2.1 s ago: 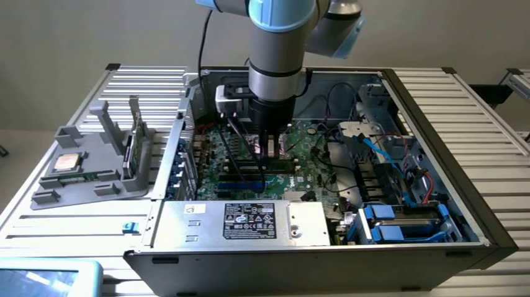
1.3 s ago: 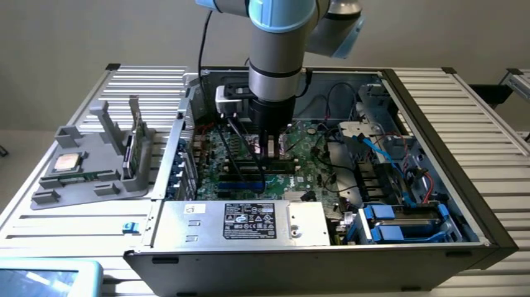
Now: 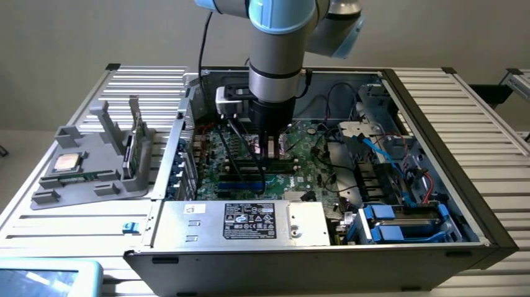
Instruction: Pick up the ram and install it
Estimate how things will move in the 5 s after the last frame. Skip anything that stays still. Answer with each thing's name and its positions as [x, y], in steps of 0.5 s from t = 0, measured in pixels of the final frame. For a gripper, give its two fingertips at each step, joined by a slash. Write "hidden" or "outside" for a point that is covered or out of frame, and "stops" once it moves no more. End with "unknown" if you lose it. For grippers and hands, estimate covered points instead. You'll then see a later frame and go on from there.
gripper: [266, 163]/[266, 163] [266, 163]/[266, 163] [266, 163]/[266, 163] [266, 158]/[266, 158] [266, 153]/[266, 153] stops

